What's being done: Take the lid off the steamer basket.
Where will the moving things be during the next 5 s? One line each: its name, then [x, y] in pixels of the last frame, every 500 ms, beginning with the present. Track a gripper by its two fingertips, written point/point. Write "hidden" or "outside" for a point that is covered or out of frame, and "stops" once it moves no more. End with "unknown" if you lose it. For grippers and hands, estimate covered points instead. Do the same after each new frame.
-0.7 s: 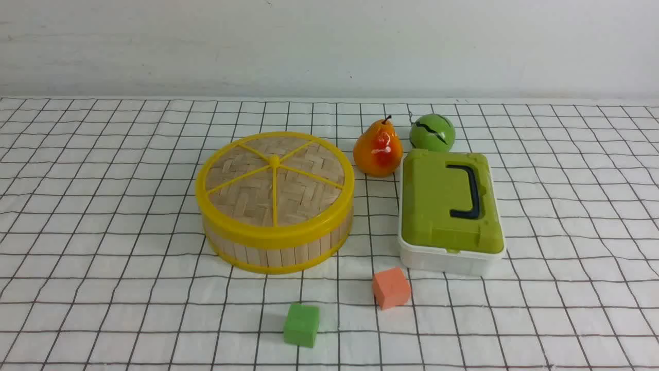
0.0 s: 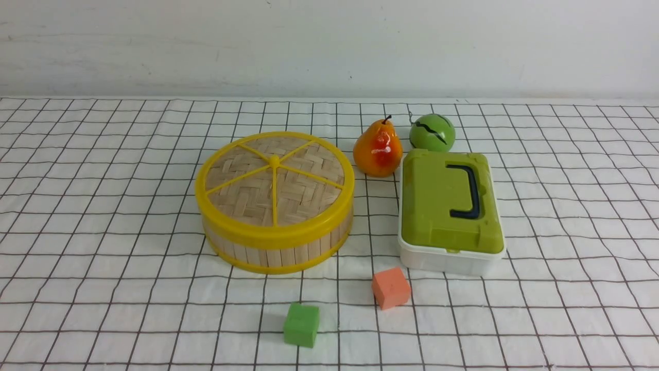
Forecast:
yellow-rimmed woven steamer lid: [275, 189] [275, 189] [275, 189] [275, 189] [275, 189] [275, 189] [275, 189] [275, 189] [275, 189] [217, 138] [148, 156]
robot's left gripper: outside outside outside [5, 366]/[11, 366] outside outside [182, 99]/[182, 99] [257, 117]/[260, 117] [270, 150]/[291, 156] [253, 133]/[262, 135] [66, 133]/[77, 133]

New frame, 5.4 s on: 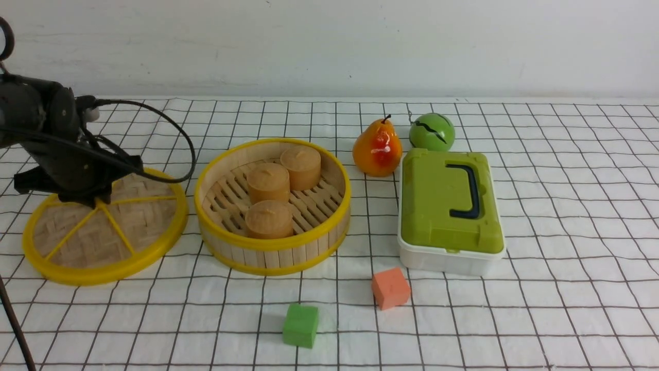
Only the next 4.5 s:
robot's left gripper: [96, 199]/[107, 197] [39, 76]/[43, 76] outside outside outside outside outside stops

